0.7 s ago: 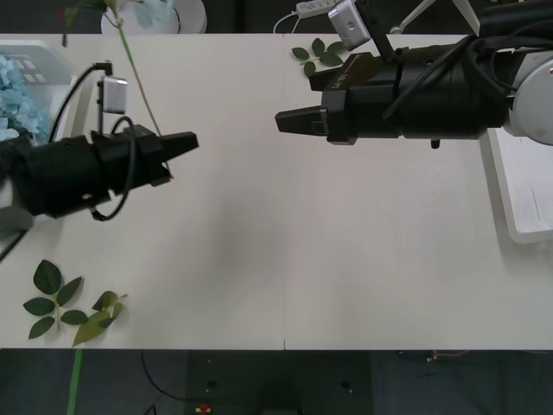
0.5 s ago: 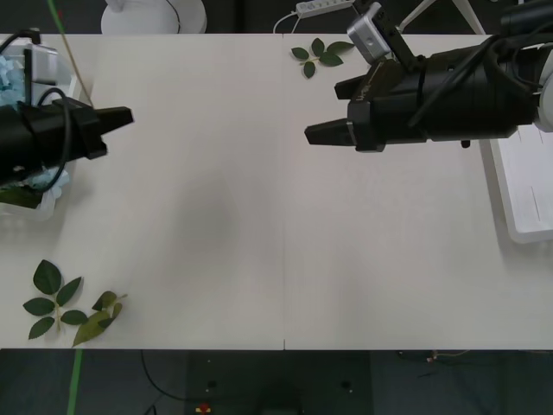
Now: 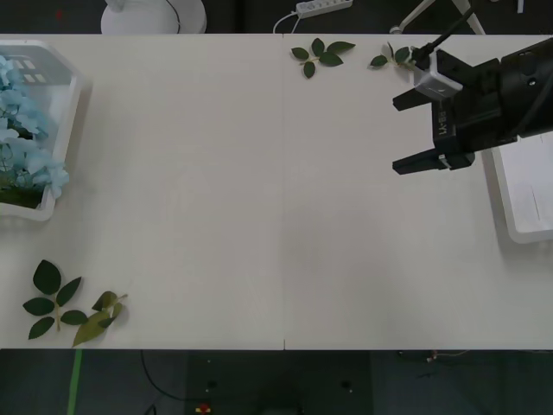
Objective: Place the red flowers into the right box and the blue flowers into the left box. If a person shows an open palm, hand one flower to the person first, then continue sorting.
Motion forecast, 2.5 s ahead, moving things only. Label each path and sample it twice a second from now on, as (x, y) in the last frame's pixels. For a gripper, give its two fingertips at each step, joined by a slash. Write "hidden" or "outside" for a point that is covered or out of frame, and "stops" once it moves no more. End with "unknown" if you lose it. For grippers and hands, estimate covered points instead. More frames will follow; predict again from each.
robot's left gripper: outside outside outside outside outside (148, 199)/(129, 159)
robot's right gripper: (398, 161)/(397, 105) (403, 154)/(403, 100) (398, 145)/(399, 91) stops

